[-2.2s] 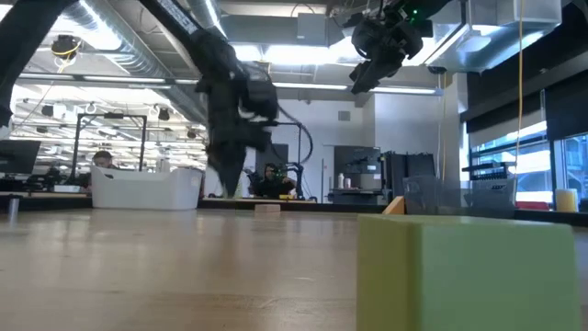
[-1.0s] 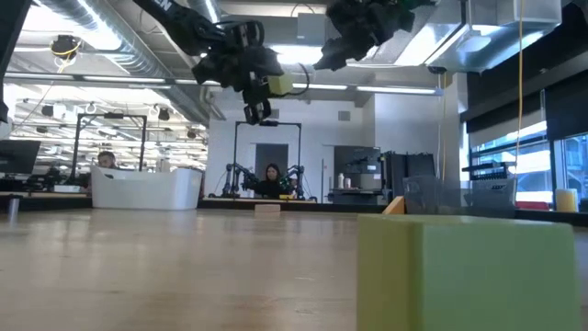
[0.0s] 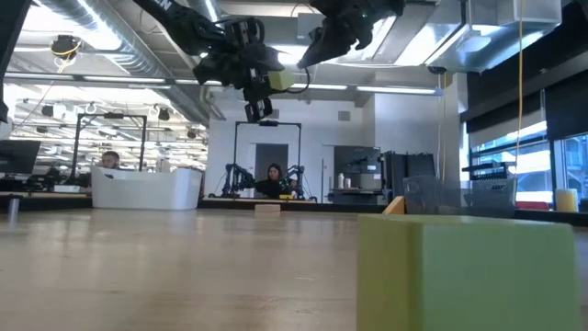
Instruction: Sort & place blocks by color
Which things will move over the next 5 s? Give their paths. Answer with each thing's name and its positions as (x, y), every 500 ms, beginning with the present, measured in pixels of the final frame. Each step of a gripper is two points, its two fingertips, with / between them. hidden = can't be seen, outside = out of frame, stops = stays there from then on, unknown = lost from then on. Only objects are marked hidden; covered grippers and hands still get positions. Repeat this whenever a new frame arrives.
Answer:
green block: (281, 79) (282, 76) (283, 73) (284, 73) (312, 94) (381, 137) (431, 178) (442, 194) (443, 207) stops
robot's left gripper: (287, 81)/(285, 67) (287, 81)/(285, 67) (290, 73)/(288, 59) (290, 71)/(287, 57) (286, 99)/(284, 80) (279, 119)/(281, 104) (278, 122)/(281, 107) (278, 122)/(281, 107) (278, 124)/(280, 110) (265, 150)/(275, 147) (265, 187)/(278, 186)
robot's right gripper: (303, 66)/(299, 67) (296, 63)/(287, 64) (289, 68)/(278, 69) (283, 69)/(275, 70) (293, 89)/(288, 91) (368, 132)/(373, 130) (429, 184)/(435, 180) (434, 201)/(442, 198) (417, 184)/(426, 182) (371, 110)/(379, 115) (369, 87)/(376, 93)

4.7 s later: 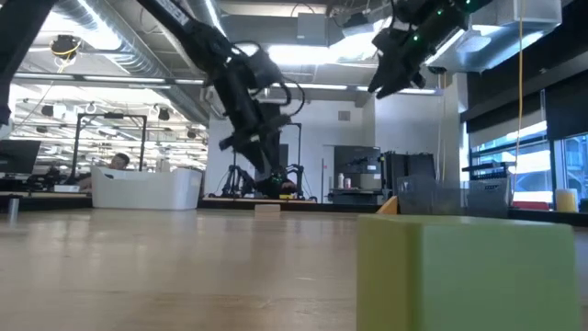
plain wooden block: (267, 209) (267, 209) (267, 205) (267, 204) (267, 204) (267, 203) (249, 184) (201, 154) (166, 158) (163, 166) hidden
robot's left gripper: (266, 169)/(277, 167) (262, 198)/(274, 198) (259, 206)/(272, 205) (266, 194)/(279, 191) (264, 200)/(276, 198) (267, 200)/(270, 199) (257, 187)/(259, 186) (193, 136)/(195, 136) (168, 156)/(171, 156) (165, 162)/(169, 163) (171, 161)/(176, 162)
robot's right gripper: (368, 92)/(376, 98) (369, 87)/(376, 93) (369, 87)/(376, 94) (369, 87)/(376, 94) (369, 87)/(377, 94) (369, 87)/(377, 94) (369, 87)/(376, 94) (363, 73)/(365, 82) (363, 63)/(362, 74) stops

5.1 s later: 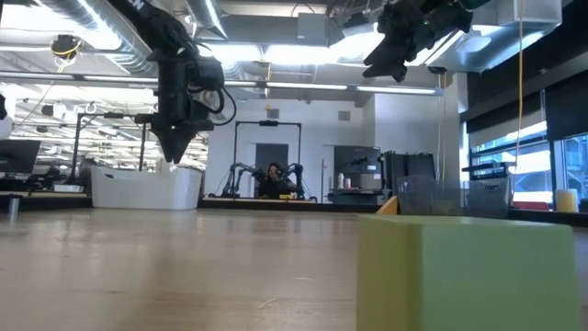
robot's left gripper: (173, 161)/(178, 162) (180, 160)/(188, 159) (180, 112)/(183, 108) (164, 70)/(164, 61) (165, 64)/(166, 56) (190, 62)/(191, 55) (227, 99)/(229, 94) (230, 97)/(227, 89) (200, 59)/(194, 48) (178, 30)/(173, 16) (175, 25)/(170, 12)
robot's right gripper: (364, 64)/(363, 75) (364, 63)/(363, 74) (364, 24)/(357, 43) (359, 3)/(348, 23) (367, 49)/(361, 60) (343, 76)/(348, 82) (347, 107)/(352, 111) (351, 31)/(341, 49) outside outside outside/(413, 12)

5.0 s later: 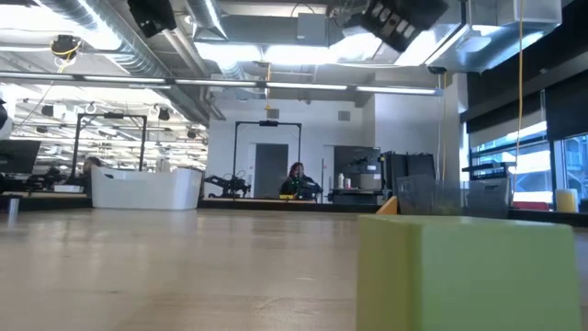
green block: (467, 280) (467, 280) (467, 280) (467, 280) (467, 280) (467, 280) (467, 280) (464, 281) (402, 182) (386, 91) (431, 112)
robot's left gripper: (175, 25)/(170, 12) (170, 29)/(164, 16) (159, 13)/outside (159, 13)/outside (158, 13)/outside (158, 14)/outside (158, 14)/outside (158, 14)/outside (158, 15)/outside (168, 23)/(156, 11) (227, 48)/(220, 41)
robot's right gripper: outside/(413, 12) outside/(390, 64) (578, 37)/(455, 121) (508, 40)/(409, 101) outside/(370, 73) (465, 15)/(366, 97) (463, 167)/(359, 192) (503, 317)/(380, 275) (315, 190)/(323, 210) (378, 90)/(392, 95) (429, 119)/(440, 115)

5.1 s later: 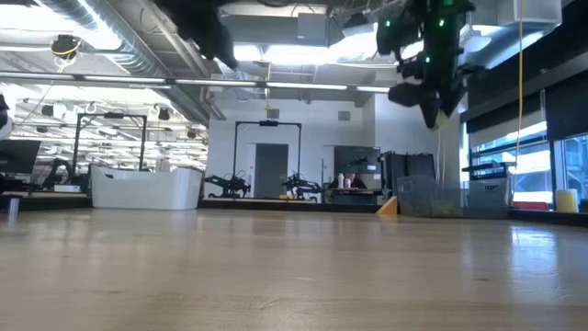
green block: (438, 120) (441, 162) (445, 178) (443, 198) stops
robot's left gripper: (235, 65)/(230, 59) (272, 79)/(272, 75) (273, 79)/(273, 75) (280, 73)/(282, 68) (294, 105)/(298, 99) (315, 125)/(319, 121) (311, 132)/(315, 129) (306, 136)/(310, 133) (323, 134)/(326, 131) (321, 130)/(324, 127) (319, 130)/(323, 127)
robot's right gripper: (431, 126)/(441, 122) (431, 167)/(440, 164) (433, 185)/(443, 180) (416, 175)/(431, 171) (368, 135)/(374, 136) (374, 169)/(374, 164) (367, 174)/(377, 172) (365, 119)/(380, 120) (350, 135)/(365, 140) (361, 178)/(379, 181) (375, 182)/(393, 184)

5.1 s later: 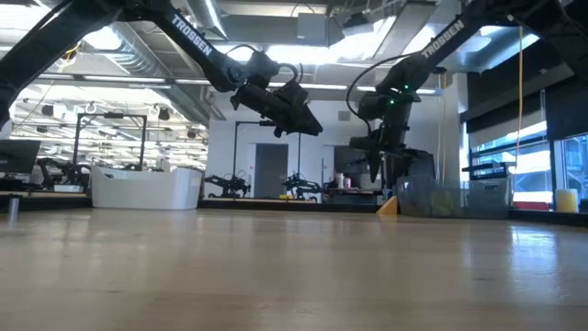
orange triangular block: (389, 207) (389, 207) (389, 207) (388, 207) (386, 207) (374, 205) (348, 199) (326, 199) (312, 207) (310, 204) (307, 190)
robot's left gripper: (319, 130)/(323, 127) (320, 130)/(323, 127) (320, 130)/(323, 127) (320, 130)/(323, 127) (316, 131)/(320, 128) (316, 131)/(319, 128) (303, 122)/(306, 119) (285, 110)/(288, 108) (282, 115)/(286, 112) (282, 116)/(285, 114) (280, 110)/(283, 107)
robot's right gripper: (373, 182)/(391, 185) (387, 185)/(404, 187) (380, 184)/(398, 187) (380, 199)/(398, 202) (381, 207)/(391, 209) (377, 204)/(381, 205) (351, 188)/(351, 188) (328, 185)/(328, 185) (316, 198)/(316, 198) (314, 199)/(315, 200) (309, 175)/(310, 175)

